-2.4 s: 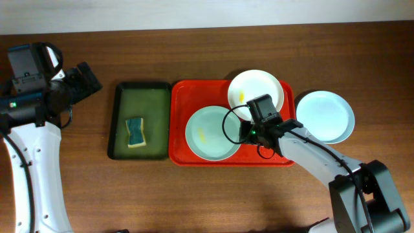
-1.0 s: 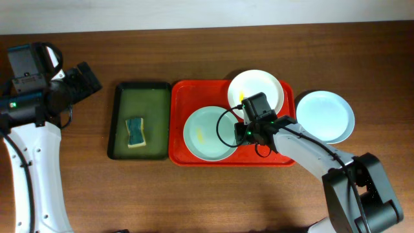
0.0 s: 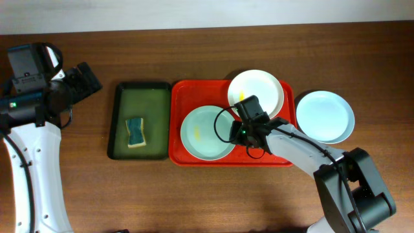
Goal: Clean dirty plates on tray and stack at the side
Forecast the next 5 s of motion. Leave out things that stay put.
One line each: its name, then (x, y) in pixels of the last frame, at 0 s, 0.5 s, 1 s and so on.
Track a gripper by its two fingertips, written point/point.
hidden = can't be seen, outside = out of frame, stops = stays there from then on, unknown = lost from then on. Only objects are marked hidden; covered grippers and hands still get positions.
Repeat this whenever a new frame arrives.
green and yellow sponge: (136, 132) (136, 132) (136, 132) (136, 132) (136, 132) (136, 132) (136, 132) (136, 122) (136, 110) (143, 109) (146, 112)
robot's left gripper: (58, 94)/(92, 75) (58, 94)/(92, 75) (58, 94)/(92, 75) (58, 94)/(92, 75) (58, 94)/(92, 75) (124, 121)/(140, 116) (130, 126)/(142, 124) (133, 135)/(139, 133) (129, 110)/(129, 110) (146, 110)/(146, 110) (146, 112)/(146, 112)
robot's right gripper: (233, 135)/(242, 137) (235, 129)/(241, 129) (238, 132)/(238, 132) (240, 135)/(240, 135) (242, 136)/(243, 136) (243, 136)/(244, 136) (242, 137)/(245, 136) (242, 137)/(245, 136) (236, 137)/(250, 136) (241, 138)/(241, 138) (241, 138)/(241, 138)

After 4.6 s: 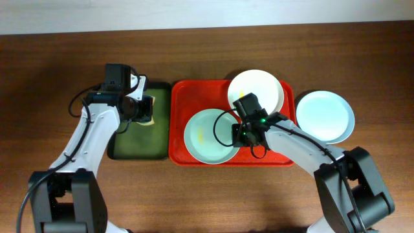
green and yellow sponge: (146, 111) (146, 112) (146, 113) (146, 113) (147, 118) (160, 118) (187, 118) (199, 124) (201, 131) (201, 124) (201, 128)
robot's left gripper: (146, 110)/(146, 110) (146, 112)/(146, 112) (146, 113)/(146, 113) (146, 112)/(146, 112) (148, 117)/(148, 117) (152, 113)/(152, 113) (197, 117)/(197, 117) (211, 127)/(211, 127) (201, 133)/(201, 133) (207, 125)/(207, 125) (203, 133)/(203, 133)

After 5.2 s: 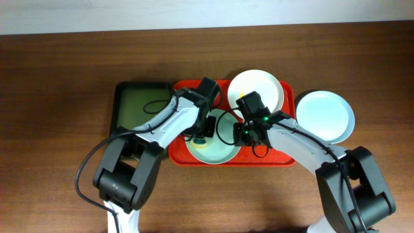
green and yellow sponge: (202, 134) (209, 140) (190, 118) (197, 126) (201, 132) (200, 134) (186, 119) (152, 124) (146, 132) stops
robot's left gripper: (204, 136)/(204, 136) (214, 143)/(214, 143) (192, 118)/(192, 118) (201, 131)/(201, 131) (203, 132)/(203, 132) (203, 135)/(203, 135) (204, 130)/(204, 130) (146, 121)/(146, 121) (139, 125)/(154, 123) (94, 93)/(128, 80) (94, 93)/(128, 80)

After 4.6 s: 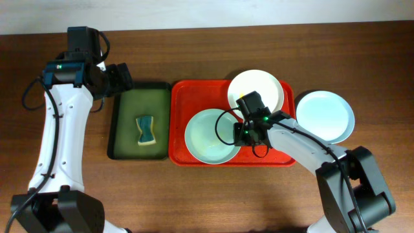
pale green plate: (213, 137) (213, 137) (210, 134) (195, 116) (174, 97) (183, 100) (199, 106) (199, 106) (198, 106) (203, 117) (208, 127)
robot's right gripper: (242, 138)/(242, 138) (242, 138)/(242, 138) (239, 131)/(239, 131) (225, 112)/(225, 112) (197, 97)/(197, 97) (173, 66)/(174, 65) (219, 89)/(230, 89) (220, 109)/(229, 111) (224, 118)/(224, 118) (236, 135)/(236, 135) (234, 136)/(243, 137)

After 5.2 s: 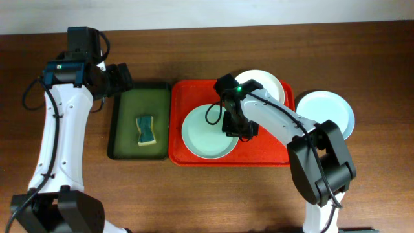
pale green plate: (210, 131) (210, 131) (213, 132) (199, 117) (174, 90) (146, 66) (144, 60) (179, 75) (278, 73) (342, 107) (334, 112)
robot's right gripper: (235, 135)/(244, 136) (235, 135)/(244, 136) (241, 137)/(241, 137) (235, 120)/(235, 120) (201, 94)/(201, 94) (176, 62)/(176, 62) (174, 57)/(174, 56) (193, 80)/(193, 80) (317, 89)/(318, 89) (363, 127)/(363, 127) (339, 122)/(357, 138)

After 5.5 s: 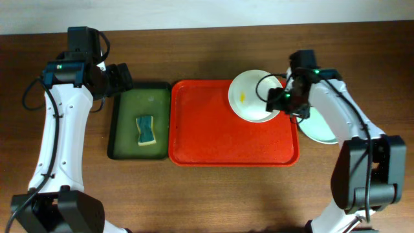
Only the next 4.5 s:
white plate with yellow stain: (256, 96) (256, 96) (256, 96) (257, 96) (246, 111) (220, 127) (221, 127) (224, 129) stops
robot's left gripper: (94, 93)/(128, 80) (94, 93)/(128, 80) (94, 93)/(128, 80) (94, 93)/(128, 80) (94, 93)/(128, 80) (94, 93)/(128, 80) (94, 93)/(128, 80) (94, 93)/(128, 80) (94, 93)/(128, 80) (93, 84)/(127, 71)
robot's right gripper: (269, 108)/(292, 112) (269, 97)/(288, 98) (273, 100)/(285, 102) (283, 101)/(286, 101) (277, 118)/(277, 118) (243, 125)/(254, 126) (248, 127)/(248, 127) (252, 133)/(253, 133) stops

